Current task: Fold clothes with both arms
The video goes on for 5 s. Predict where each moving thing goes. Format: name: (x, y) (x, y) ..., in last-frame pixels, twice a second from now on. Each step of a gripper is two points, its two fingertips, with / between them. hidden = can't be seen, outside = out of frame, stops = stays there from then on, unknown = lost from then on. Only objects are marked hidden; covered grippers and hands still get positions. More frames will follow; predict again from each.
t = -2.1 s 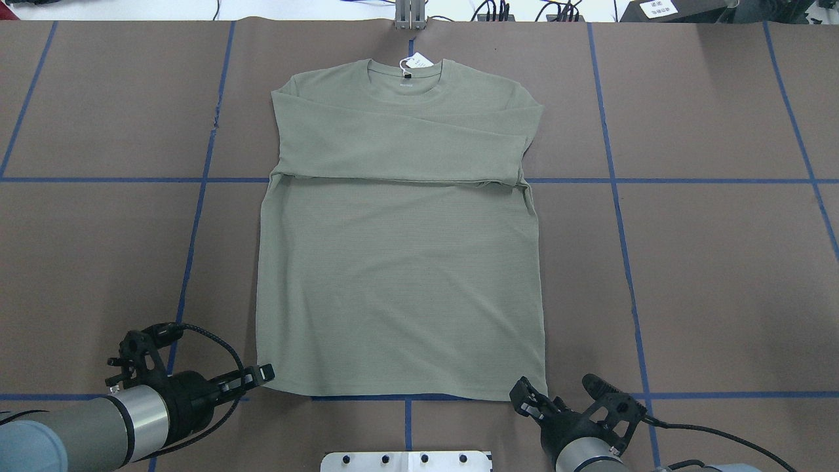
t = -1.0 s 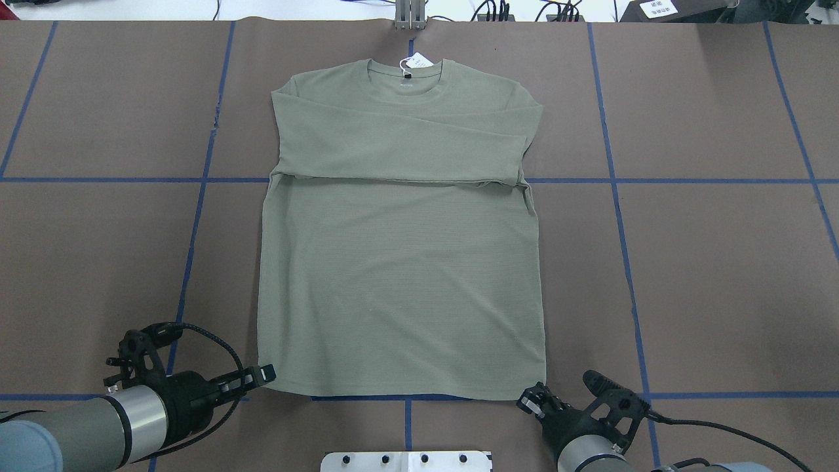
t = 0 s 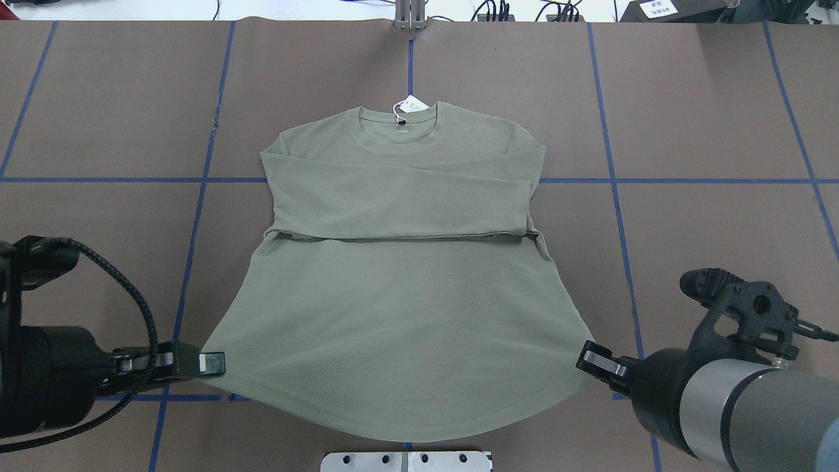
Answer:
green long-sleeve shirt: (404, 281) (405, 237) (406, 207) (406, 201) (405, 195) stops
robot's left gripper: (222, 360)/(224, 359) (278, 244)/(281, 244) (278, 155)/(281, 155) (284, 126)/(287, 126) (285, 116)/(287, 116) (277, 110)/(279, 110) (272, 110)/(290, 112) (253, 127)/(298, 132) (247, 207)/(287, 201) (261, 249)/(288, 241) (258, 256)/(286, 248)
robot's right gripper: (593, 365)/(595, 366) (558, 279)/(560, 279) (544, 179)/(546, 180) (534, 125)/(536, 126) (532, 109)/(533, 109) (538, 107)/(539, 108) (519, 122)/(536, 127) (517, 117)/(565, 122) stops

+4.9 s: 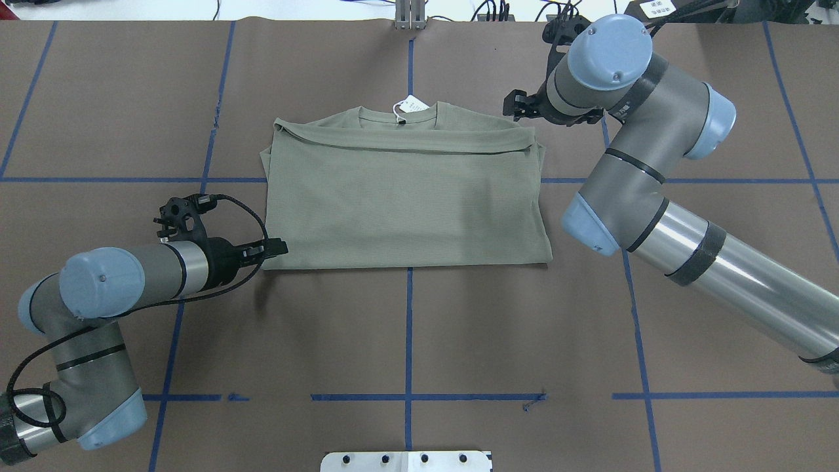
green long-sleeve shirt: (404, 191) (404, 191) (404, 191) (404, 191) (373, 183) (343, 174) (320, 161) (308, 153) stops
robot's left gripper: (259, 255)/(286, 247) (259, 257)/(286, 249) (271, 257)/(280, 255) (272, 256)/(273, 256) (218, 216)/(219, 216) (189, 111)/(190, 111) (182, 52)/(183, 53) (167, 57)/(203, 67) (167, 77)/(209, 82) (173, 84)/(214, 88) (175, 86)/(216, 90)
robot's right gripper: (516, 116)/(565, 121) (517, 116)/(565, 121) (517, 117)/(565, 121) (517, 117)/(566, 121) (516, 117)/(565, 122) (512, 122)/(561, 126) (501, 130)/(549, 135) (463, 139)/(506, 155) (417, 163)/(447, 183) (412, 182)/(441, 201) (410, 182)/(436, 198)

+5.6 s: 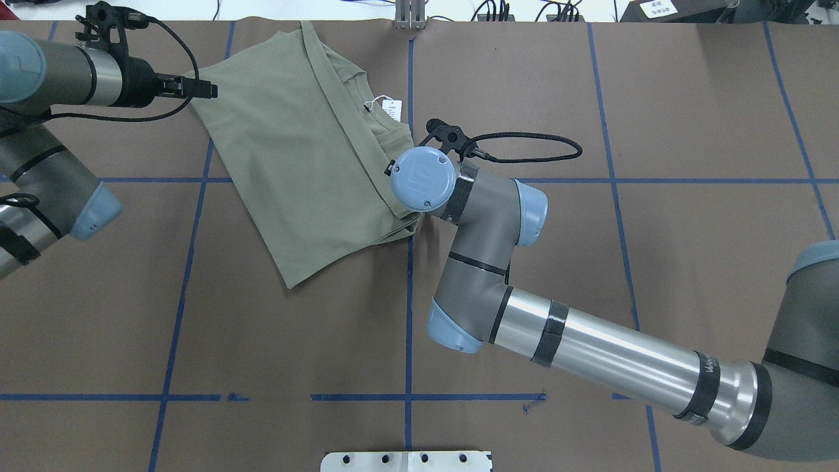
green long-sleeve shirt: (308, 153) (308, 153) (308, 154) (311, 156) (347, 201) (381, 244) stops
robot's left gripper: (176, 88)/(217, 92) (176, 88)/(217, 93) (176, 89)/(216, 94) (178, 91)/(218, 95) (179, 91)/(219, 96) (182, 93)/(222, 98) (184, 92)/(224, 97) (187, 95)/(227, 100) (190, 99)/(229, 104) stops
robot's right gripper: (411, 184)/(432, 196) (409, 185)/(427, 196) (416, 191)/(418, 192) (426, 199)/(427, 200) (462, 277)/(463, 278) (468, 335)/(471, 336) (451, 310)/(495, 320) (424, 270)/(473, 271) (420, 260)/(459, 256) (424, 260)/(454, 253) (440, 256)/(441, 256)

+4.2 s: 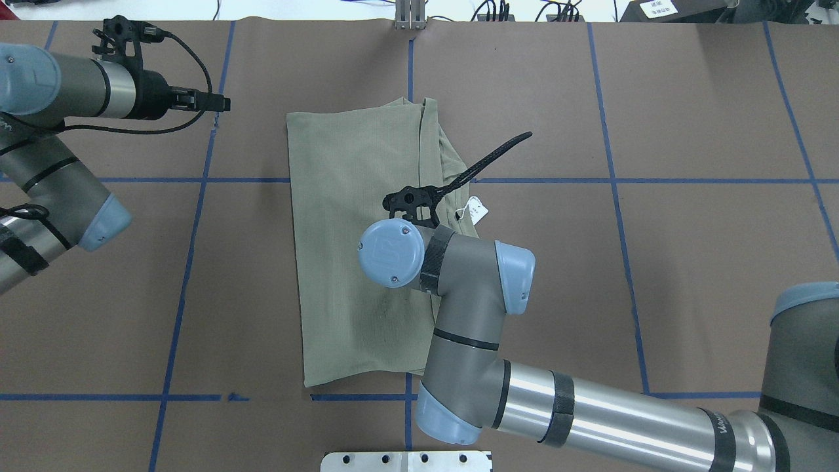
robot's right gripper: (422, 260)/(457, 254) (433, 258)/(446, 255) (441, 252)/(442, 252) (479, 246)/(480, 246) (489, 254)/(505, 249) (445, 269)/(493, 264) (448, 314)/(498, 311) (461, 322)/(511, 318) (493, 320)/(544, 314) (481, 320)/(533, 316) (442, 331)/(484, 327)

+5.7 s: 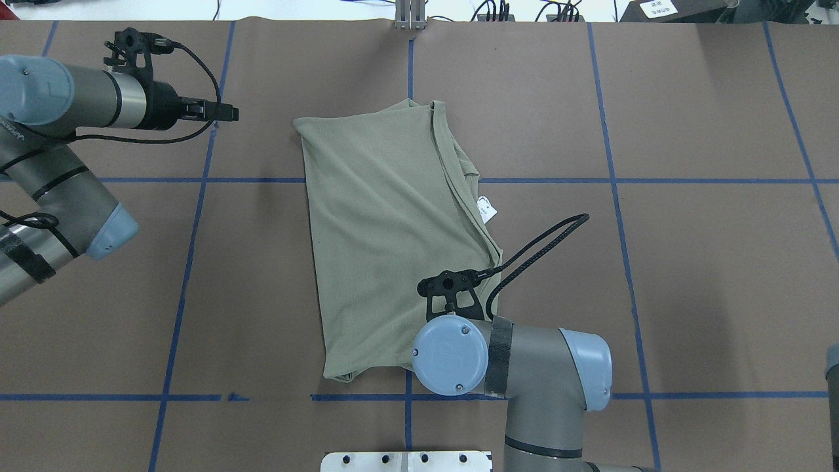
robot's left gripper: (199, 111)/(238, 115) (199, 111)/(238, 116) (199, 112)/(238, 116) (199, 112)/(238, 116) (200, 112)/(239, 116) (200, 112)/(239, 116) (203, 113)/(242, 117) (205, 116)/(244, 120) (206, 117)/(245, 121) (207, 118)/(246, 122) (222, 119)/(260, 120)
robot's right gripper: (462, 341)/(476, 338) (479, 328)/(481, 328) (510, 338)/(511, 338) (506, 344)/(528, 342) (480, 326)/(534, 321) (451, 231)/(503, 227) (444, 195)/(490, 189) (458, 202)/(503, 194) (465, 203)/(510, 193) (510, 185)/(554, 172) (502, 167)/(547, 157)

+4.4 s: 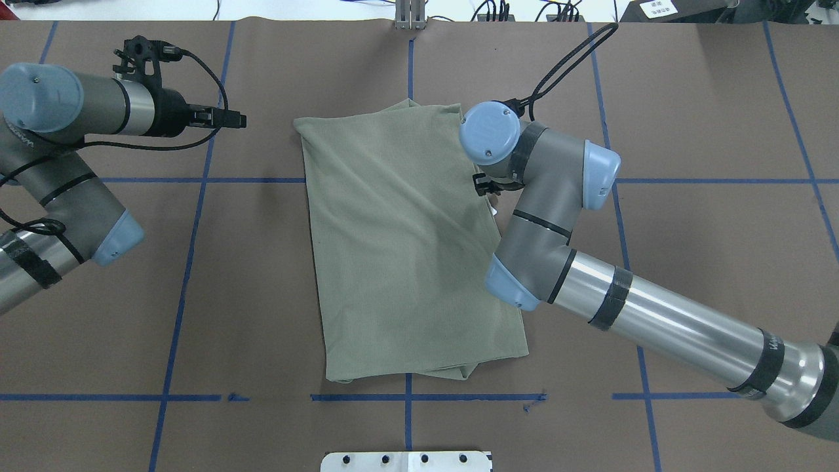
robot's left gripper: (207, 118)/(245, 122) (214, 116)/(252, 119) (254, 162)/(292, 155) (276, 264)/(312, 249) (299, 340)/(333, 319) (317, 367)/(349, 344) (331, 379)/(361, 357) (341, 372)/(354, 363) (347, 368)/(349, 367) stops
robot's right gripper: (498, 190)/(542, 178) (511, 170)/(556, 157) (488, 175)/(534, 176) (494, 235)/(537, 254) (497, 282)/(535, 304) (496, 288)/(535, 309) (495, 290)/(534, 311) (495, 292)/(534, 312) (488, 306)/(517, 324) (464, 327)/(494, 347) (466, 334)/(498, 353)

